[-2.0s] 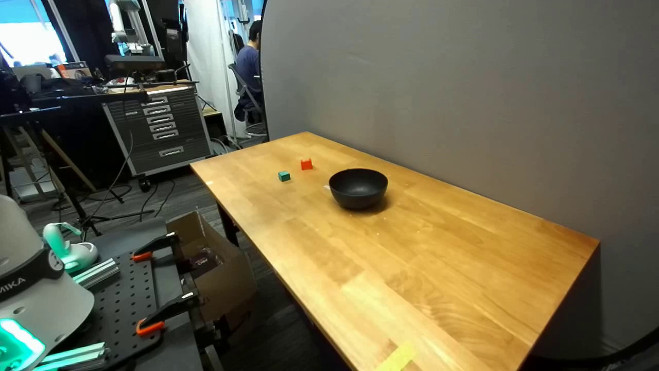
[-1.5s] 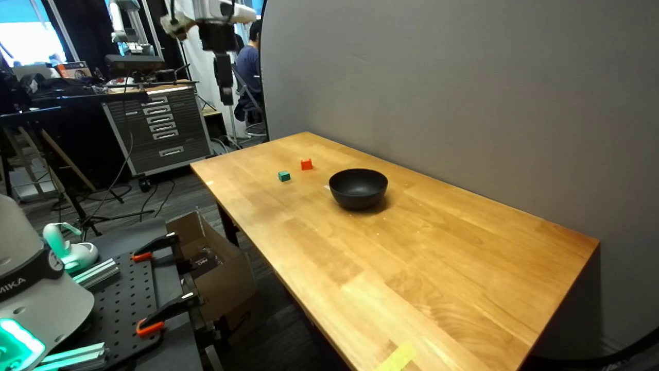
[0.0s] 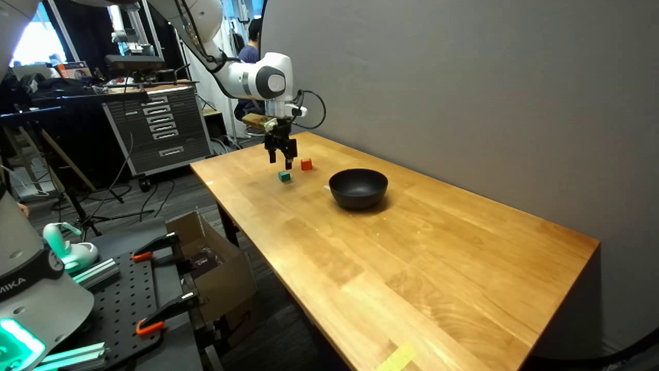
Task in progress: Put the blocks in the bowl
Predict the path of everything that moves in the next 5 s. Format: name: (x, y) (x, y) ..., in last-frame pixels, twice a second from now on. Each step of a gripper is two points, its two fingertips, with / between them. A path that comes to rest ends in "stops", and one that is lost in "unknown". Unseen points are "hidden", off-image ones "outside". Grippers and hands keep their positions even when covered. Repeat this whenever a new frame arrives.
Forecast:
green block: (284, 176) (290, 174) (295, 172) (310, 167) (338, 163) (351, 181) (353, 190) stops
gripper: (289, 168)/(274, 163) (291, 178)/(276, 172) (288, 178)/(282, 175) (315, 169)/(309, 169) (345, 166)/(338, 167) (347, 167)/(334, 168) (316, 170)/(301, 167) (309, 164)/(292, 161) (309, 163)/(290, 161) (308, 166)/(290, 164) (309, 167)/(295, 166)

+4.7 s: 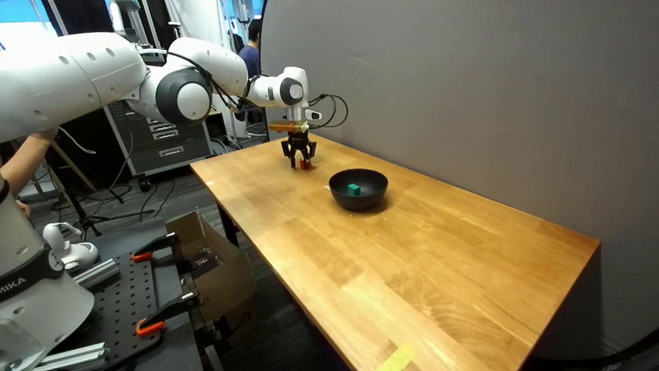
red block: (306, 163) (306, 163) (306, 163) (302, 165) (296, 168) (293, 169) (293, 169) (293, 169) (300, 167) (330, 152) (352, 152)
gripper: (307, 167)/(294, 166) (314, 161)/(298, 160) (320, 156)/(308, 153) (316, 169)/(311, 166) (305, 172)/(303, 170) (297, 163)/(289, 161) (296, 163)/(284, 161) (299, 170)/(286, 168) (300, 173)/(291, 171) (335, 156)/(327, 157) (357, 153)/(351, 155)

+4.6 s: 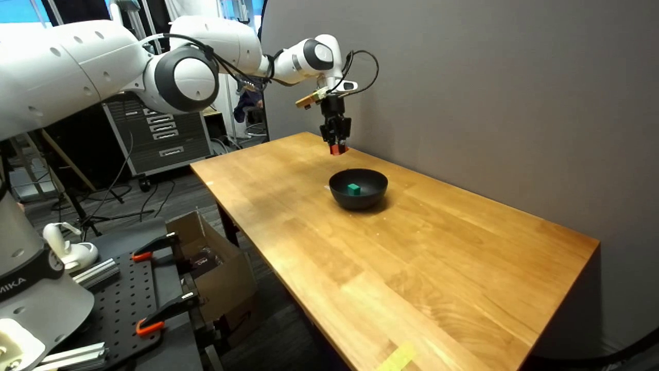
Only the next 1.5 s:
red block: (338, 148) (355, 153) (361, 168) (365, 184)
gripper: (342, 153)/(334, 154) (359, 156)/(353, 158) (362, 156)/(350, 158) (348, 117)/(332, 120)

